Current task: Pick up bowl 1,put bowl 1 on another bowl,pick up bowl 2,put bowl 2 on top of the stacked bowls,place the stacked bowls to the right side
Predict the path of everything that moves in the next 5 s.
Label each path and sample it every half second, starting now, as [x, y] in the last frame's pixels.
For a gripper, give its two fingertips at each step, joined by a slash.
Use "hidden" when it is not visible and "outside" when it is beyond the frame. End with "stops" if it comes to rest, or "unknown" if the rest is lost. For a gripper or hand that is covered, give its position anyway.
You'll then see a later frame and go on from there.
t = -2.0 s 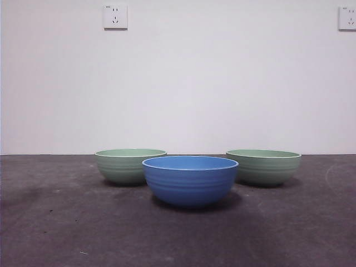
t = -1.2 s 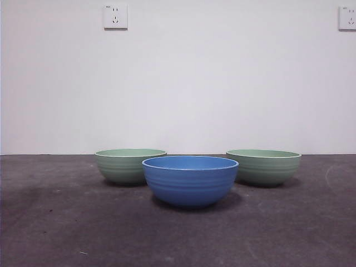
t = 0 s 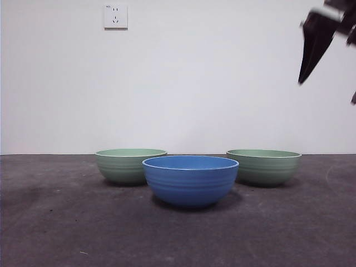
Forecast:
green bowl: [264, 168] [264, 168] [267, 164] [248, 104] [209, 130] [194, 159] [190, 164] stops
left gripper: outside outside outside outside outside outside outside outside [58, 123]/[101, 106] [80, 164]/[119, 155] [94, 160]/[110, 156]
right gripper: [300, 84]/[352, 103] [278, 148]/[324, 162] [292, 161]/[307, 165] [278, 106]/[285, 108] [240, 125]/[248, 127] [226, 153]/[234, 153] [210, 154]/[236, 158] [212, 85]/[240, 94] outside outside outside

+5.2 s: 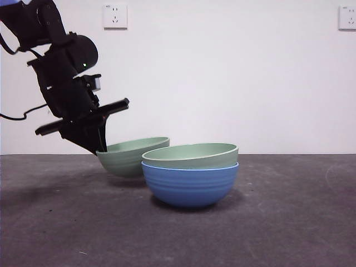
green bowl: [191, 166] [191, 166] [192, 168] [193, 169] [190, 169] [190, 169] [189, 169] [191, 149] [212, 128] [274, 143] [286, 160]
green bowl: [133, 157] [159, 69] [193, 132] [193, 155] [189, 157] [189, 157] [188, 157] [190, 137] [212, 116] [274, 132] [286, 152]
blue bowl: [190, 181] [190, 181] [191, 182] [192, 182] [189, 182] [189, 182] [189, 182] [190, 161] [212, 139] [274, 152] [286, 169]
left gripper: [101, 157]/[106, 156] [116, 69]/[126, 64] [158, 121]/[164, 119] [158, 144]/[171, 142] [145, 97]/[169, 91] outside outside outside outside outside outside
right gripper: outside outside outside outside outside [239, 79]/[280, 102] [208, 149]/[243, 169] [217, 142]/[236, 158] [241, 123]/[255, 135] [301, 136]/[314, 147] [314, 154]/[328, 169]

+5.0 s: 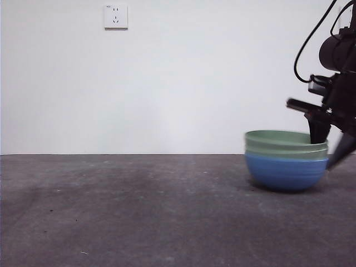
right gripper: [315, 154]/[327, 169] [299, 145]/[345, 168] [323, 65]/[355, 80] outside outside outside outside outside outside outside outside

